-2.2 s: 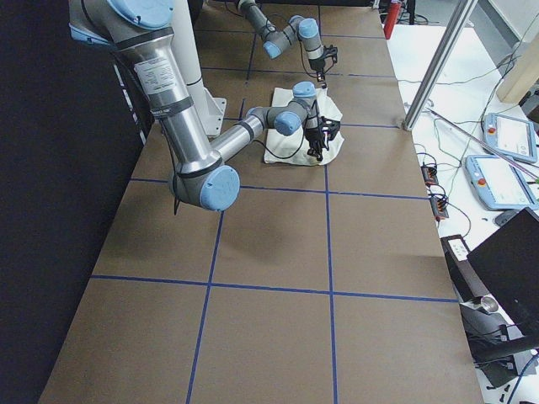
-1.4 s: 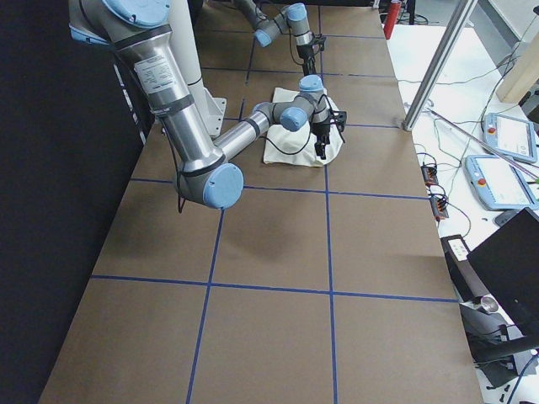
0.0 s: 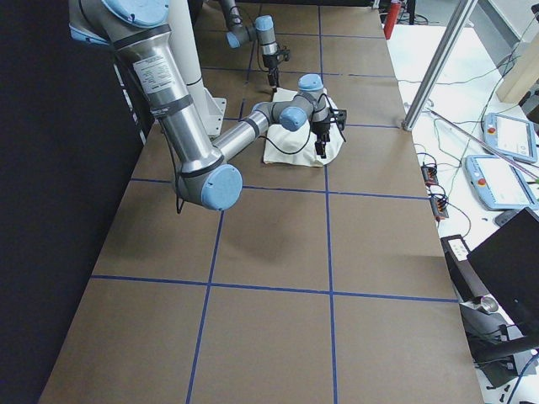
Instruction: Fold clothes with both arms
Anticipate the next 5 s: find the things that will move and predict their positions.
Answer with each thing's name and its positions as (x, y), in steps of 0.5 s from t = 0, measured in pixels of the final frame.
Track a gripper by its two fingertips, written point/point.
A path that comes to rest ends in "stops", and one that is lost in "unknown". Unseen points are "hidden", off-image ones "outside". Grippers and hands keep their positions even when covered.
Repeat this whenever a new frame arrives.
cream shirt: (302, 127) (302, 127) (302, 126) (309, 117) (324, 110) (330, 107) (331, 107) (331, 107) (331, 107) (331, 107) (327, 110)
robot's left gripper: (277, 89)/(275, 93) (276, 91)/(274, 93) (276, 90)/(276, 91) (306, 80)/(306, 80) (350, 81)/(350, 81) (363, 76)/(362, 78) (356, 61)/(352, 70) stops
robot's right gripper: (328, 143)/(324, 158) (327, 143)/(324, 158) (328, 142)/(324, 158) (328, 142)/(324, 157) (328, 140)/(324, 156) (325, 135)/(322, 150) (321, 122)/(317, 136) (319, 126)/(316, 137) (313, 128)/(310, 138) (311, 128)/(308, 137) (310, 132)/(309, 132)

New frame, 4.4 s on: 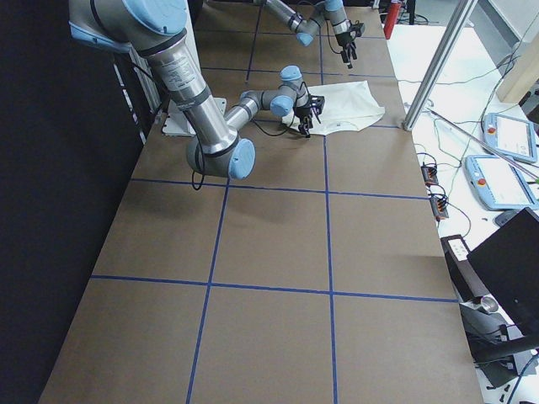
cream shirt: (331, 107) (328, 110) (324, 113) (321, 116) (318, 118) (315, 119) stops
robot's right gripper: (311, 128)/(308, 137) (310, 131)/(309, 133) (309, 130)/(309, 130) (293, 135)/(293, 135) (283, 138)/(282, 140) (274, 124)/(274, 136) (259, 118)/(263, 131) (261, 122)/(264, 129) (259, 124)/(262, 129) (260, 124)/(261, 126) (261, 124)/(261, 124)

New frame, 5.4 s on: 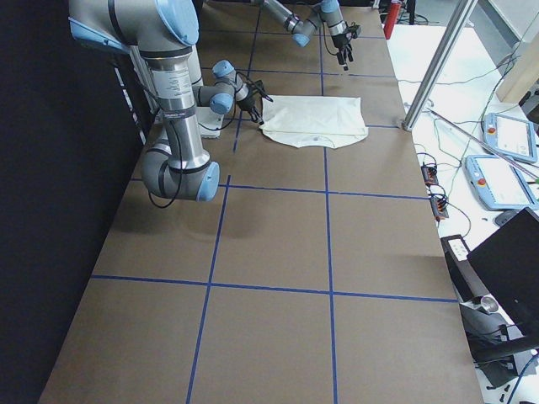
robot's left gripper: (351, 63)/(346, 71) (349, 63)/(345, 71) (347, 63)/(343, 71) (347, 64)/(342, 72) (335, 73)/(333, 78) (299, 85)/(300, 88) (274, 96)/(277, 99) (268, 98)/(271, 100) (262, 99)/(265, 101) (258, 100)/(260, 103) (260, 102)/(261, 103)
robot's right gripper: (263, 124)/(263, 124) (257, 133)/(257, 133) (253, 128)/(251, 136) (264, 118)/(261, 133) (273, 110)/(268, 128) (278, 118)/(271, 136) (281, 118)/(274, 137) stops

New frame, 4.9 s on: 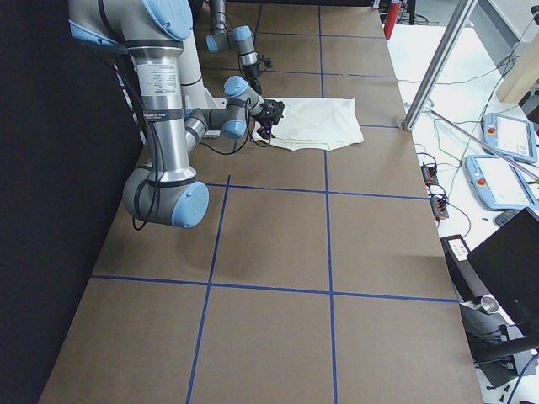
cream shirt: (307, 122) (307, 122) (307, 122) (307, 122) (307, 122) (307, 122) (307, 121) (303, 119) (293, 116) (283, 113) (284, 113)
robot's left gripper: (259, 101)/(261, 103) (260, 103)/(260, 103) (260, 103)/(260, 103) (260, 102)/(260, 102) (260, 102)/(260, 102) (260, 102)/(260, 102) (260, 102)/(260, 102) (252, 81)/(252, 81) (245, 58)/(245, 58) (272, 65)/(272, 65) (293, 75)/(293, 76)
robot's right gripper: (282, 118)/(275, 137) (283, 121)/(274, 139) (281, 123)/(271, 137) (273, 132)/(263, 144) (268, 134)/(259, 145) (266, 137)/(263, 140) (265, 137)/(264, 137) (263, 117)/(262, 118) (256, 108)/(256, 109) (278, 113)/(277, 113) (298, 123)/(298, 123)

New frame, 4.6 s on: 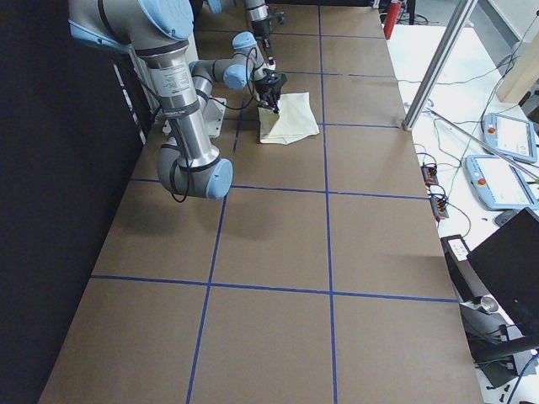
cream shirt: (281, 112) (285, 113) (288, 115) stops
robot's left gripper: (277, 67)/(277, 67) (295, 77)/(295, 78) (302, 85)/(302, 85) (303, 83)/(303, 86) (307, 71)/(306, 79) stops
robot's right gripper: (282, 114)/(281, 114) (300, 124)/(300, 125) (304, 131)/(304, 131) (308, 125)/(303, 133) (301, 107)/(297, 122) (294, 113)/(292, 126) (301, 119)/(299, 132) (322, 119)/(319, 131) (324, 114)/(321, 127) (315, 122)/(311, 132) (313, 126)/(311, 132)

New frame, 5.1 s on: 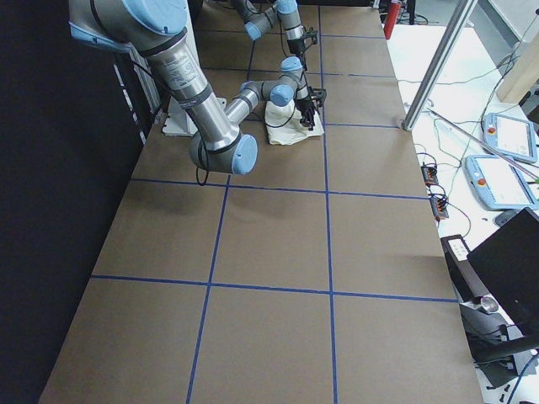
robot's left gripper: (305, 72)/(304, 80) (305, 72)/(304, 80) (305, 73)/(304, 80) (305, 73)/(303, 80) (305, 72)/(303, 80) (305, 72)/(303, 80) (304, 73)/(303, 80) (303, 74)/(302, 80) (286, 84)/(281, 88) (279, 89)/(269, 92) (283, 93)/(273, 95)
robot's right gripper: (313, 126)/(311, 130) (310, 117)/(306, 128) (304, 119)/(302, 125) (306, 121)/(304, 127) (307, 124)/(306, 129) (309, 125)/(309, 126) (314, 132)/(314, 132) (320, 122)/(317, 130) (324, 109)/(321, 122) stops

